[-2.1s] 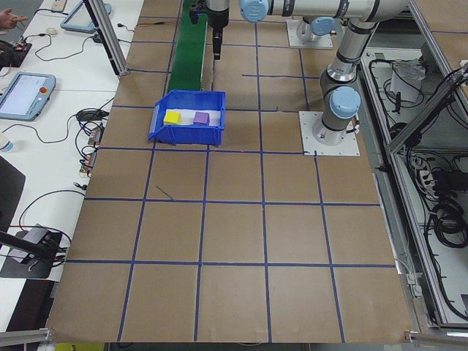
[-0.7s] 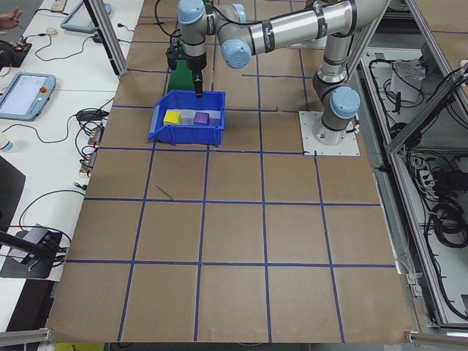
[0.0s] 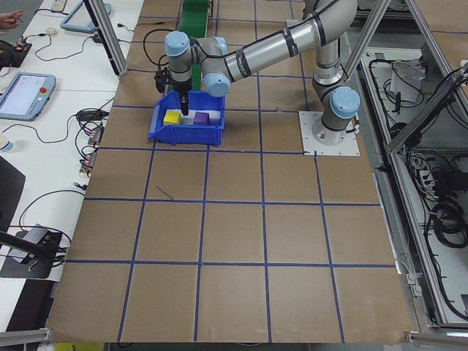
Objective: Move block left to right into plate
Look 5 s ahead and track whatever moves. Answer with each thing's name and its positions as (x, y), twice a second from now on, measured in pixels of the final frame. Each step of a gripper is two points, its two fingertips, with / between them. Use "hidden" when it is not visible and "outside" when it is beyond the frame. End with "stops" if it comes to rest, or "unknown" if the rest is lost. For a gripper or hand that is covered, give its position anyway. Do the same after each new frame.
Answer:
purple block: (201, 119) (201, 119) (201, 119) (201, 119) (201, 119) (201, 119) (201, 119) (201, 119) (197, 109) (190, 92) (182, 74)
robot's left gripper: (186, 114)/(185, 98) (187, 115)/(186, 98) (187, 114)/(186, 98) (187, 115)/(186, 98) (190, 117)/(189, 101) (192, 121)/(193, 105) (193, 125)/(196, 111) (198, 124)/(198, 120) (189, 115)/(189, 111) (176, 90)/(176, 86) (177, 73)/(177, 69)

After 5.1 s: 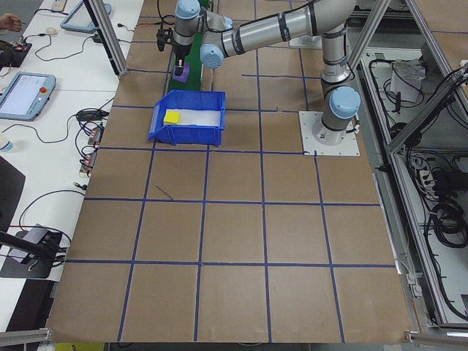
purple block: (181, 72) (185, 71) (185, 69) (186, 66) (186, 63) (186, 59) (186, 55) (187, 51) (187, 47) (188, 43) (189, 40)
yellow block: (173, 118) (173, 118) (173, 118) (173, 118) (173, 118) (173, 118) (173, 118) (173, 118) (172, 118) (171, 114) (168, 92)
robot's left gripper: (178, 72)/(178, 68) (182, 76)/(181, 61) (181, 75)/(180, 59) (168, 83)/(170, 68) (161, 103)/(166, 88) (165, 116)/(170, 101) (166, 119)/(172, 105) (165, 122)/(172, 107) (169, 122)/(171, 116) (166, 119)/(168, 114) (161, 94)/(163, 89)
robot's right gripper: outside outside outside outside outside outside outside outside (194, 1)/outside (193, 3)/(193, 1) (193, 4)/(194, 2)

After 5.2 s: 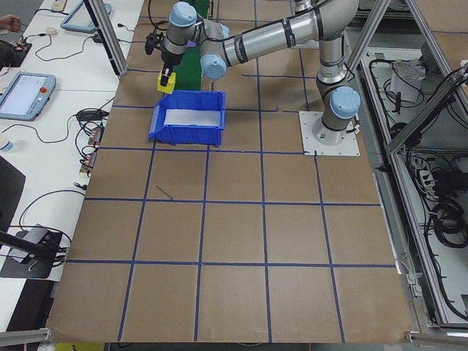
purple block: (189, 38) hidden hidden hidden hidden hidden (192, 18) (193, 15) (194, 12) (194, 10) hidden
yellow block: (167, 83) (177, 71) (179, 73) (179, 77) (179, 77) (180, 73) (181, 68) (182, 64) (182, 59) (183, 55) (184, 51)
robot's left gripper: (164, 82)/(165, 77) (176, 70)/(176, 65) (177, 77)/(178, 72) (176, 83)/(178, 68) (176, 79)/(178, 65) (195, 67)/(195, 52) (219, 59)/(216, 44) (222, 59)/(220, 44) stops
robot's right gripper: (193, 3)/(193, 1) (193, 3)/(193, 1) (193, 3)/(193, 1) (193, 3)/(193, 1) (193, 3)/(193, 1) (193, 3)/(193, 1) (192, 7)/(192, 4) (192, 9)/(192, 6) (194, 14)/(193, 11) (197, 13)/(196, 12) outside

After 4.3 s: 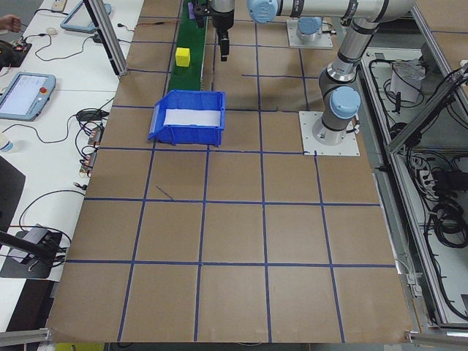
yellow block: (183, 57) (183, 53) (184, 49) (185, 45) (185, 41) (186, 37) (186, 34) (187, 30) (187, 27) (188, 23) (189, 20)
robot's left gripper: (223, 60)/(221, 46) (224, 61)/(221, 46) (223, 61)/(221, 49) (221, 57)/(221, 56) (222, 61)/(220, 47) (222, 62)/(220, 47) (223, 62)/(220, 47) (222, 59)/(221, 56) (221, 58)/(221, 57) (222, 62)/(219, 47) (222, 62)/(220, 48)
robot's right gripper: (196, 16)/(195, 14) (196, 6)/(196, 5) outside outside outside outside outside outside outside (195, 0)/outside (194, 3)/outside

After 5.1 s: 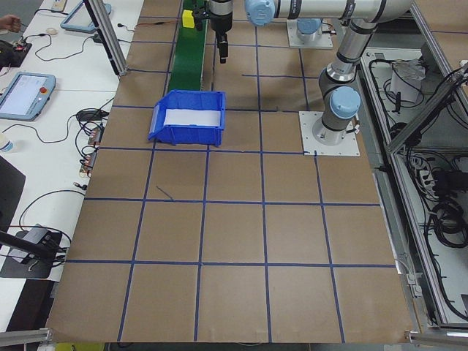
yellow block: (189, 19) (189, 16) (190, 12) (190, 9) hidden hidden hidden hidden hidden hidden hidden
robot's left gripper: (223, 62)/(220, 48) (221, 59)/(220, 56) (220, 59)/(219, 56) (215, 60)/(214, 55) (215, 64)/(212, 49) (214, 64)/(212, 49) (213, 61)/(211, 46) (216, 59)/(214, 44) stops
robot's right gripper: (194, 4)/outside (191, 9)/(192, 5) (188, 13)/(189, 10) (191, 13)/(191, 11) outside outside outside outside outside outside outside

